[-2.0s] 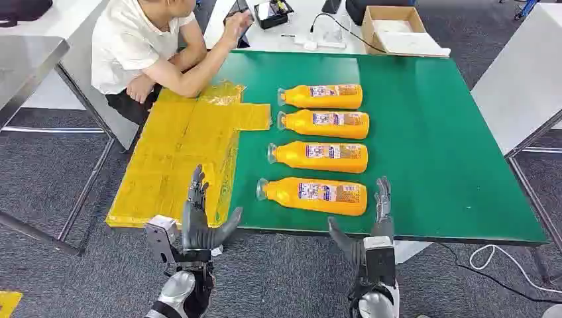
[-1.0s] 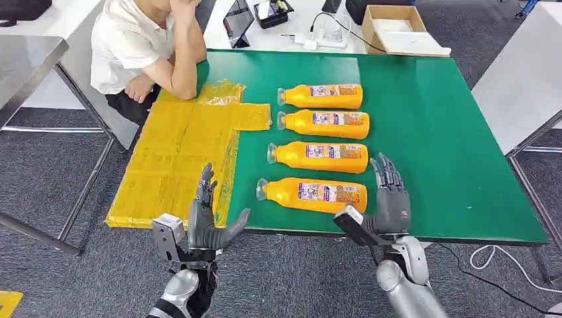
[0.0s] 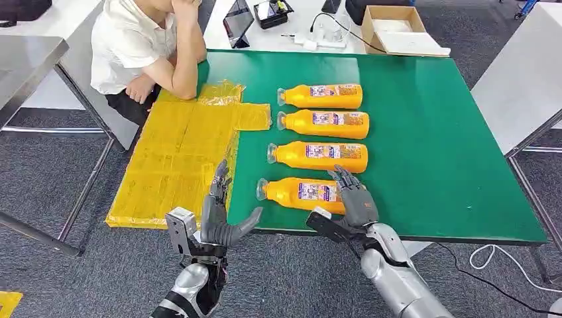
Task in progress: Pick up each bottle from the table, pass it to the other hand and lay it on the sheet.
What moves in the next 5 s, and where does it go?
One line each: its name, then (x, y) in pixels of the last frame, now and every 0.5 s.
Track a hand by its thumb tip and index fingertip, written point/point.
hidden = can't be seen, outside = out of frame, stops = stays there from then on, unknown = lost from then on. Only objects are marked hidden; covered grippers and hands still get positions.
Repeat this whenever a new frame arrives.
orange detergent bottle: (315, 195) (315, 192) (314, 188) (302, 185) (292, 181) (292, 176) (273, 187) (254, 199) (243, 205) (233, 195) (226, 195)
left robot hand: (261, 208)/(225, 160) (261, 210)/(225, 162) (261, 211)/(225, 163) (255, 208)/(222, 167) (251, 206)/(221, 171) (251, 210)/(227, 175) (259, 220)/(234, 184) (261, 221)/(240, 183) (255, 213)/(245, 172) (237, 194)/(234, 171) (231, 190)/(226, 172)
right robot hand: (316, 217)/(329, 170) (320, 213)/(331, 171) (323, 209)/(332, 172) (316, 212)/(323, 175) (309, 213)/(316, 177) (301, 209)/(316, 173) (289, 219)/(297, 180) (280, 229)/(277, 188) (276, 232)/(267, 190) (264, 249)/(259, 187) (261, 254)/(256, 189)

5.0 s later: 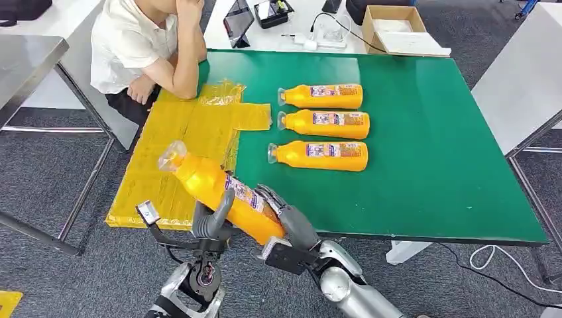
orange detergent bottle: (226, 195) (205, 191) (186, 175) (192, 175) (201, 179) (202, 182) (203, 184) (203, 184) (203, 184) (203, 184) (211, 97)
orange detergent bottle: (321, 156) (321, 156) (321, 156) (321, 156) (321, 156) (321, 156) (321, 156) (322, 156) (325, 187) stops
left robot hand: (231, 190)/(226, 172) (228, 190)/(183, 181) (206, 189)/(190, 152) (212, 190)/(204, 151) (222, 191)/(215, 154) (228, 193)/(218, 153) (257, 184)/(243, 146) (249, 173)/(231, 135) (241, 176)/(210, 136) (225, 191)/(176, 147) (227, 191)/(177, 147)
right robot hand: (261, 254)/(256, 189) (265, 259)/(270, 193) (259, 236)/(288, 171) (261, 236)/(281, 164) (264, 239)/(272, 162) (263, 239)/(271, 163) (267, 238)/(275, 163) (267, 245)/(273, 170) (255, 260)/(270, 184) (342, 213)/(368, 168) (344, 213)/(368, 162)
seated person's right hand: (193, 1)/(202, 0) (193, 1)/(203, 2) (194, 1)/(204, 2) (195, 1)/(205, 2) (202, 3)/(212, 3) (218, 6)/(227, 5) (240, 19)/(247, 24) (271, 156)/(288, 151) (266, 178)/(288, 180) (215, 184)/(237, 191) (220, 105)/(234, 105)
bystander's hand: outside outside (544, 160)/(530, 173) (519, 169)/(505, 183) (500, 176)/(486, 190) outside outside outside outside outside outside

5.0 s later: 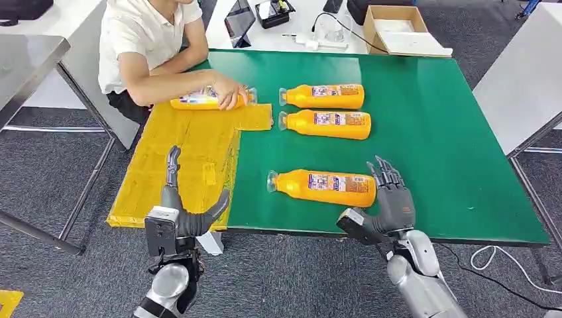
orange detergent bottle: (211, 97) (220, 83) stops
orange detergent bottle: (324, 187) (324, 187) (322, 184) (322, 185) (322, 185) (322, 184) (313, 177) (311, 171) (272, 194) (250, 203) (242, 209)
left robot hand: (227, 191)/(177, 147) (233, 187)/(185, 141) (243, 184)/(196, 134) (246, 186)/(200, 134) (248, 187)/(204, 135) (250, 188)/(205, 137) (246, 192)/(211, 153) (243, 206)/(218, 169) (250, 213)/(223, 176) (259, 217)/(237, 175) (264, 218)/(250, 175)
right robot hand: (344, 213)/(368, 162) (339, 212)/(354, 170) (341, 202)/(353, 167) (339, 202)/(350, 169) (339, 202)/(349, 170) (340, 202)/(350, 171) (330, 208)/(342, 175) (316, 209)/(335, 177) (287, 231)/(301, 191) (268, 241)/(278, 197) (261, 246)/(269, 202)
seated person's right hand: (220, 105)/(234, 105) (233, 75)/(247, 76) (162, 12)/(155, 8) (151, 12)/(140, 4) (148, 12)/(134, 3) (154, 12)/(145, 5) (159, 12)/(152, 8) (152, 13)/(142, 3) stops

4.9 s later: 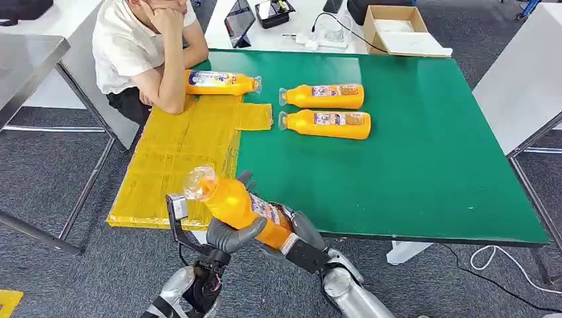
orange detergent bottle: (242, 209) (240, 208) (220, 200) (197, 181) (187, 169) (198, 169) (198, 173) (198, 177) stops
orange detergent bottle: (327, 124) (327, 124) (327, 124) (327, 124) (327, 124) (327, 124) (327, 124) (327, 124) (326, 128) (325, 150) (324, 172)
left robot hand: (264, 219)/(249, 172) (263, 217)/(258, 186) (242, 211)/(229, 178) (213, 203)/(197, 158) (198, 189)/(193, 147) (212, 183)/(205, 149) (213, 187)/(207, 150) (223, 190)/(217, 146) (240, 182)/(224, 139) (234, 184)/(209, 143) (229, 186)/(194, 146)
right robot hand: (262, 246)/(270, 203) (260, 248)/(264, 199) (267, 255)/(278, 198) (295, 240)/(298, 187) (302, 236)/(294, 179) (293, 230)/(277, 173) (290, 228)/(273, 173) (290, 230)/(274, 174) (294, 228)/(282, 173) (308, 224)/(308, 172) (322, 220)/(334, 171)
seated person's right hand: (152, 13)/(141, 2) (154, 12)/(144, 1) (155, 12)/(147, 1) (155, 12)/(148, 1) (155, 12)/(148, 1) (155, 12)/(147, 1) (156, 13)/(147, 2) (168, 15)/(163, 8) (207, 32)/(218, 38) (211, 86)/(225, 92) (214, 140)/(233, 145)
bystander's hand: outside outside outside outside (519, 172)/(503, 190) (493, 180)/(480, 195) (505, 178)/(493, 193) (542, 165)/(530, 184) outside outside outside

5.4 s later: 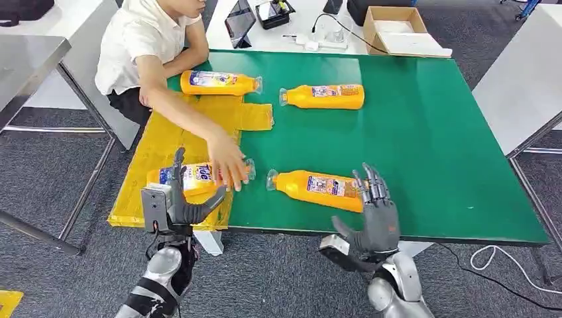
orange detergent bottle: (198, 177) (201, 153) (205, 128) (209, 104) stops
orange detergent bottle: (323, 190) (323, 190) (323, 190) (323, 190) (324, 187) (326, 183) (327, 181) (323, 171) (314, 149) (289, 151) (245, 181)
left robot hand: (225, 187)/(182, 148) (235, 190)/(195, 148) (245, 193)/(208, 148) (256, 196)/(221, 148) (259, 195)/(226, 147) (262, 194)/(230, 145) (265, 193)/(234, 144) (258, 193)/(234, 147) (249, 196)/(232, 156) (261, 206)/(245, 155) (267, 212)/(258, 151)
right robot hand: (334, 217)/(355, 170) (336, 215)/(357, 170) (338, 213)/(359, 170) (341, 211)/(361, 170) (343, 207)/(360, 171) (344, 203)/(359, 172) (346, 200)/(359, 172) (339, 198)/(355, 168) (320, 189)/(341, 159) (296, 194)/(319, 158) (264, 225)/(278, 178)
seated person's right hand: (217, 183)/(239, 188) (195, 128)/(207, 129) (172, 73)/(175, 71) (150, 18)/(143, 12) (144, 18)/(136, 14) (137, 19)/(129, 15) (131, 21)/(123, 17) (128, 22)/(121, 19) stops

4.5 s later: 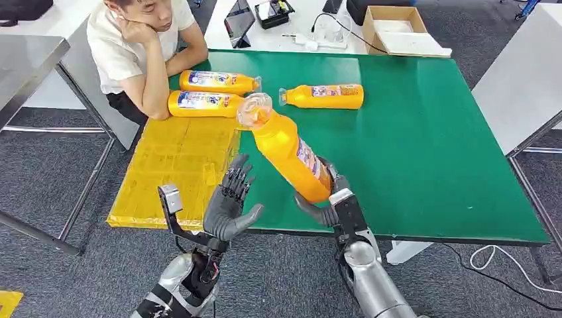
orange detergent bottle: (289, 151) (245, 181) (240, 181) (236, 185) (232, 190) (225, 175) (217, 155) (215, 161) (211, 165) (206, 176) (205, 172)
left robot hand: (261, 206)/(245, 155) (267, 212)/(258, 151) (263, 211)/(252, 150) (260, 212)/(247, 160) (256, 213)/(242, 170) (246, 198)/(221, 160) (234, 178)/(197, 145) (224, 180)/(212, 145) (219, 182)/(213, 147) (214, 192)/(211, 156) (227, 192)/(226, 145)
right robot hand: (296, 194)/(319, 158) (264, 225)/(278, 178) (258, 229)/(273, 182) (256, 234)/(270, 187) (253, 240)/(266, 192) (264, 249)/(264, 199) (278, 259)/(263, 207) (261, 254)/(243, 205) (251, 253)/(232, 203) stops
seated person's right hand: (126, 22)/(119, 18) (126, 21)/(119, 18) (126, 20)/(119, 17) (126, 20)/(119, 17) (126, 20)/(119, 17) (126, 21)/(119, 17) (127, 21)/(120, 18) (141, 13)/(135, 9) (234, 50)/(240, 37) (278, 93)/(293, 91) (278, 97)/(291, 97)
bystander's hand: outside outside outside outside outside outside outside (513, 195)/(498, 213) (503, 199)/(491, 217) (528, 194)/(515, 213) outside

